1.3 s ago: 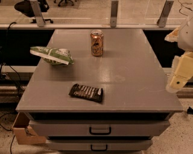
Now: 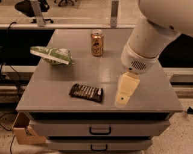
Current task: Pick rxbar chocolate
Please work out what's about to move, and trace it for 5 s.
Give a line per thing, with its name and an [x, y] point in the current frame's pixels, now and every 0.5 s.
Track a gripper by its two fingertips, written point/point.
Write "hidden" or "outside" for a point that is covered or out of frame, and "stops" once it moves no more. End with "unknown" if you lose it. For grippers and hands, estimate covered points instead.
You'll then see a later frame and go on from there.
black chocolate rxbar: [86, 93] [86, 93] [86, 93] [86, 93] [86, 93] [86, 93] [86, 93] [86, 93] [86, 93] [87, 88] [90, 81]
robot gripper: [120, 106]/[126, 57] [112, 106]/[118, 58] [100, 105]/[106, 59] [89, 105]/[95, 60] [84, 104]/[91, 62] [80, 104]/[88, 65] [80, 105]/[89, 67] [81, 104]/[89, 69] [81, 100]/[85, 76] [82, 94]/[84, 79] [84, 86]/[86, 74]

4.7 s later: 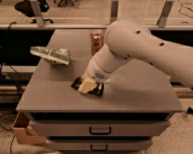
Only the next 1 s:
black chocolate rxbar: [88, 87] [91, 79] [94, 71]
robot gripper: [82, 91]/[84, 79] [85, 83]/[87, 71] [88, 75]/[90, 62]

